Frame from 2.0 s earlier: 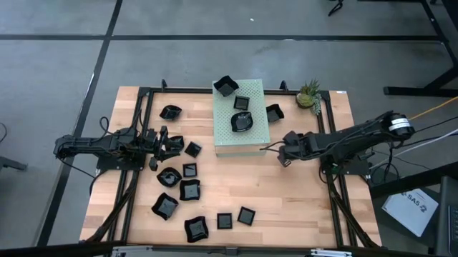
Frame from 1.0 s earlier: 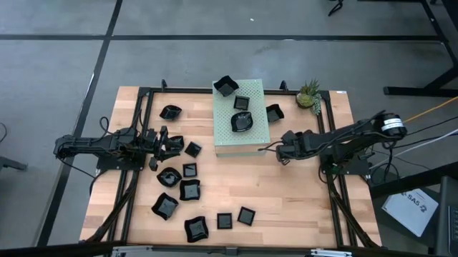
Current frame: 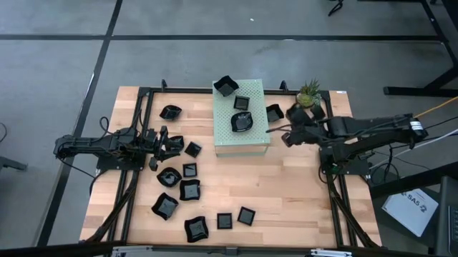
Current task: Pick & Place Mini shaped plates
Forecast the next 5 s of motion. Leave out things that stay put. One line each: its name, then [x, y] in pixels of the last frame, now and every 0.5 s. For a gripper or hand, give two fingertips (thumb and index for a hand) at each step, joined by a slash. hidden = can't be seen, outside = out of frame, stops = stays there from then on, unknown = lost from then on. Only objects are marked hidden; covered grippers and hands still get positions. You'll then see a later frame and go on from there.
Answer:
black wavy plate: [297, 114] [273, 101] [244, 104] [229, 95] [227, 84] [229, 82] [229, 82] [228, 81] [227, 85] stops
hand on the right: outside outside outside outside [287, 244]/[271, 253] [287, 230]/[264, 249] [285, 223]/[263, 242] [281, 220]/[261, 239] [280, 219]/[261, 238] outside outside
robot's right gripper: [290, 120]/[290, 120] [270, 111]/[270, 111] [245, 118]/[245, 118] [232, 103]/[232, 103] [231, 94]/[231, 94] [234, 90]/[234, 90] [234, 90]/[234, 89] [233, 90]/[232, 89] [232, 91]/[232, 89] [237, 85]/[236, 83] [256, 101]/[255, 99]

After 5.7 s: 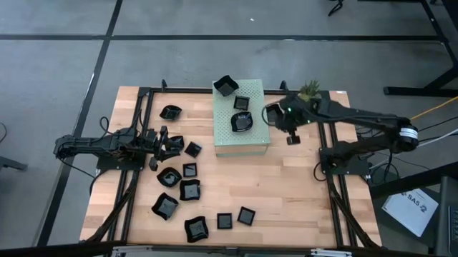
small black square plate: [246, 216] [246, 216] [246, 216] [246, 216] [246, 216] [246, 215] [246, 214] [246, 213] [247, 212] [244, 200] [233, 173]
robot's right gripper: [277, 126]/[277, 125] [278, 144]/[278, 143] [276, 182]/[275, 180] [273, 213]/[268, 205] [261, 224]/[255, 220] [252, 221]/[248, 218] [250, 219]/[249, 218] [250, 218]/[250, 218] [251, 217]/[251, 217] [249, 206]/[249, 206] [237, 183]/[237, 182]

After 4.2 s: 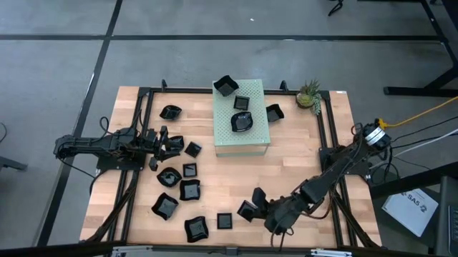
small black square plate: [248, 211] [241, 192] [228, 161] [234, 132] [241, 104] stops
robot's right gripper: [251, 216]/[251, 216] [245, 198]/[245, 198] [232, 168]/[232, 168] [229, 128]/[229, 128] [238, 107]/[238, 106] [242, 103]/[242, 103] [242, 103]/[243, 101] [241, 101]/[242, 98] [237, 111]/[238, 108] [233, 130]/[234, 126] [234, 150]/[233, 140]

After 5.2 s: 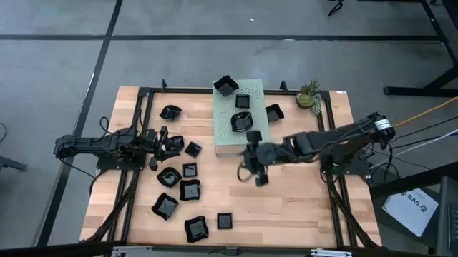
small black square plate: [225, 221] [225, 221] [225, 221] [225, 221] [225, 221] [225, 220] [224, 217] [224, 215] [230, 215] [234, 212] [226, 181]
robot's right gripper: [239, 164]/[237, 154] [256, 200]/[251, 191] [263, 217]/[256, 209] [257, 233]/[249, 226] [248, 237]/[241, 233] [237, 232]/[230, 228] [231, 222]/[226, 219] [229, 219]/[228, 218] [235, 217]/[235, 217] [240, 218]/[240, 218] [232, 191]/[232, 191]

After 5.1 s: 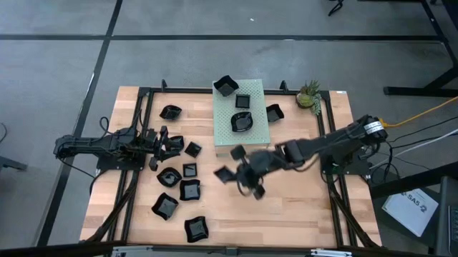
small black square plate: [224, 174] [230, 149] [236, 124] [243, 99] stops
robot's right gripper: [229, 181]/[229, 181] [225, 129]/[225, 129] [234, 108]/[234, 108] [243, 101]/[243, 101] [243, 103]/[244, 103] [243, 105]/[244, 100] [240, 114]/[243, 103] [236, 140]/[236, 127] [243, 170]/[240, 157] [259, 204]/[252, 191] [268, 218]/[259, 205]

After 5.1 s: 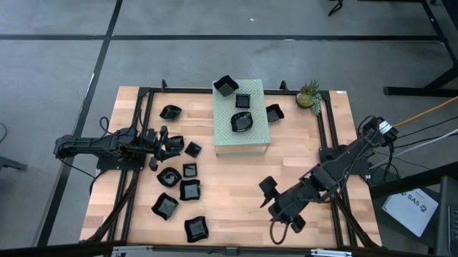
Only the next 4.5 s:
robot's right gripper: [270, 219]/[261, 207] [278, 225]/[268, 213] [278, 225]/[269, 214] [285, 213]/[277, 202] [278, 192]/[273, 181] [270, 169]/[269, 158] [264, 149]/[267, 139] [267, 137]/[273, 129] [268, 135]/[274, 127] [269, 145]/[274, 137]

